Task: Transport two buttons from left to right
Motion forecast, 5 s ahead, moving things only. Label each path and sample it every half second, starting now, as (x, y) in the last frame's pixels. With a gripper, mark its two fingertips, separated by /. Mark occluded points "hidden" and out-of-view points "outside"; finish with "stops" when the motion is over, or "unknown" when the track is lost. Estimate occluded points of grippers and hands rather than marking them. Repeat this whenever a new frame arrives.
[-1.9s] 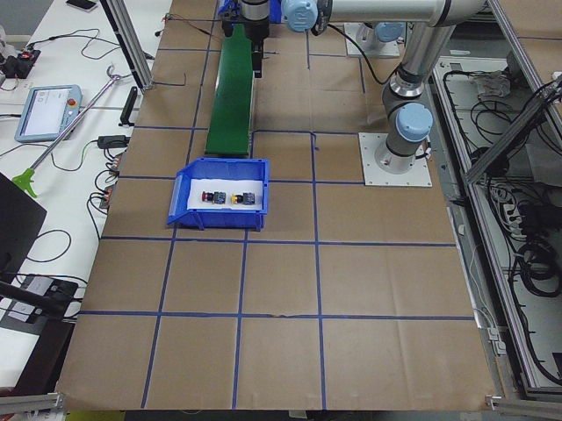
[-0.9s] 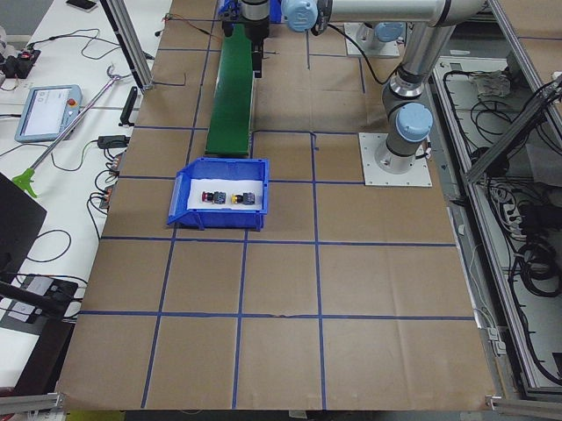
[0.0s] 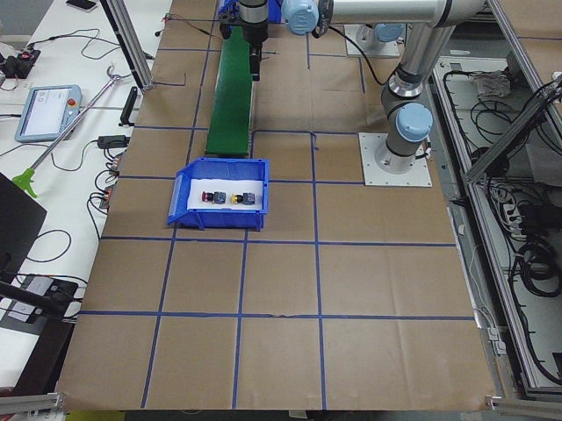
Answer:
yellow push button: (243, 198) (243, 198) (243, 198) (243, 198) (243, 198) (243, 198) (243, 198) (243, 198) (241, 198) (236, 183) (228, 153)
robot's left gripper: (257, 81)/(258, 63) (250, 114)/(251, 93) (244, 153)/(244, 131) (234, 174)/(236, 151) (232, 193)/(233, 170) (234, 200)/(236, 178) (243, 206)/(244, 184) (250, 210)/(250, 190) (247, 206)/(247, 196) (238, 197)/(239, 187) (236, 169)/(237, 159)

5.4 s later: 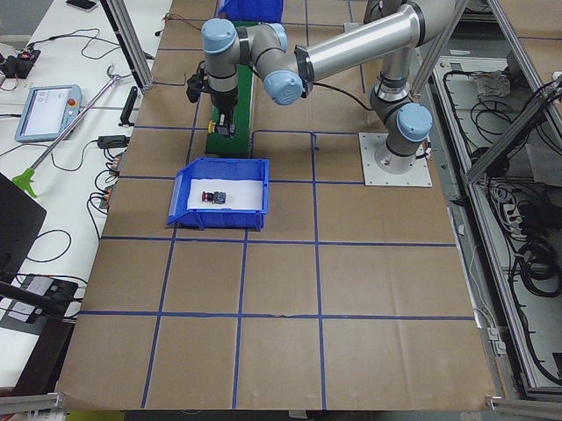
yellow push button: (221, 128) (225, 120) (228, 112) (229, 112) (229, 113) (230, 113) (230, 109) (231, 105) (231, 101) (231, 96) (232, 92)
robot's left gripper: (228, 138)/(230, 129) (232, 115)/(234, 107) (234, 118)/(235, 111) (233, 126)/(234, 118) (227, 123)/(229, 107) (228, 98)/(231, 80) (231, 92)/(233, 74) (226, 127)/(228, 106) (223, 161)/(227, 138) (215, 184)/(220, 161) (213, 205)/(217, 183)

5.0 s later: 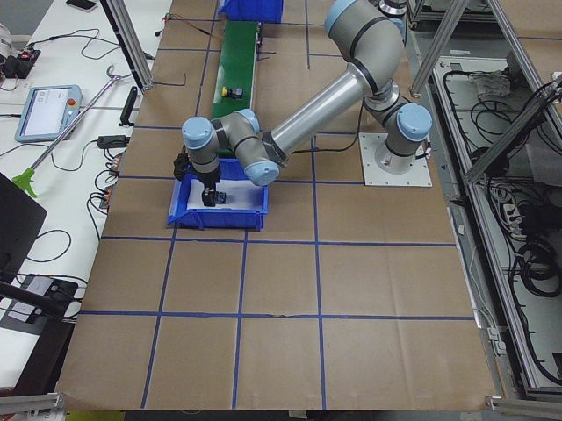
yellow push button: (232, 92) (232, 88) (233, 84) (234, 81) hidden hidden hidden hidden hidden hidden hidden
red push button: (213, 197) (213, 197) (213, 197) (214, 195) (215, 177) (217, 156) (216, 127) (219, 113) (221, 113) (224, 118) (226, 122)
robot's left gripper: (213, 204)/(217, 183) (213, 207)/(216, 186) (213, 205)/(216, 191) (212, 201)/(214, 192) (213, 188)/(215, 178) (217, 164)/(219, 154) (216, 134)/(216, 125) (220, 112)/(219, 104) (222, 127)/(221, 120) (226, 134)/(226, 126) (222, 129)/(220, 112)
robot's right gripper: outside outside outside outside outside outside outside (254, 12)/(255, 1) (246, 20)/(247, 9) (245, 25)/(247, 15) (245, 30)/(246, 19)

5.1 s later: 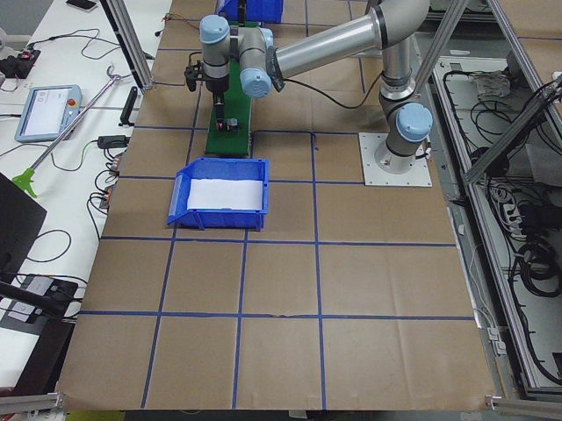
red push button: (227, 124) (227, 120) (228, 116) (229, 111) (229, 107) (230, 102) (230, 98) (231, 94) (232, 89) (232, 86) (232, 82)
robot's left gripper: (221, 124)/(219, 106) (231, 99)/(230, 81) (249, 80)/(249, 61) (255, 76)/(254, 58) (256, 75)/(256, 57) (260, 76)/(260, 59) stops
robot's right gripper: (243, 31)/(245, 20) (236, 34)/(239, 24) (236, 41)/(240, 31) (237, 45)/(241, 35) (239, 48)/(242, 40) (240, 25)/(242, 21) outside outside outside (266, 2)/outside (268, 7)/(268, 2)

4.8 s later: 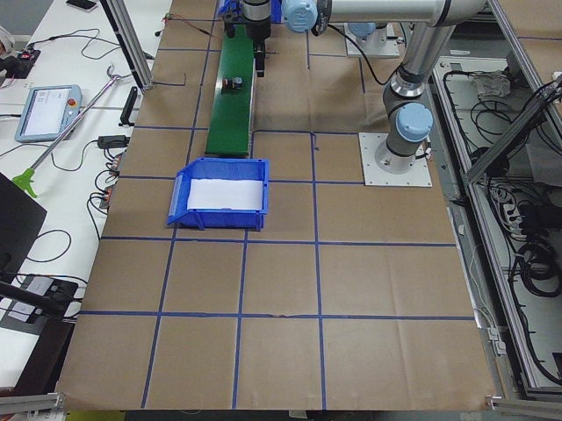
red push button: (232, 83) (232, 79) (233, 75) (234, 72) (234, 67) (234, 64) (235, 60) (235, 57) (236, 54) (236, 50) (236, 47)
robot's right gripper: (267, 6)/(268, 2) (267, 6)/outside outside outside outside outside (248, 1)/outside (246, 11)/outside (241, 19)/(243, 8) (235, 29)/(238, 18) (235, 37)/(237, 27)

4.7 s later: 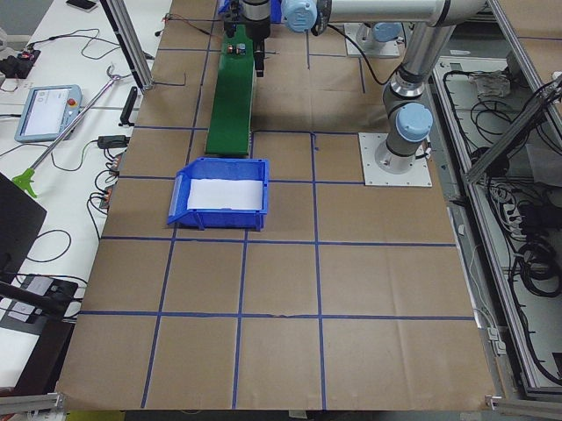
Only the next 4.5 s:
robot's right gripper: (234, 32)/(237, 22) (235, 38)/(237, 29) (237, 45)/(239, 35) (239, 49)/(241, 41) (240, 29)/(241, 24) outside outside outside outside (249, 3)/outside

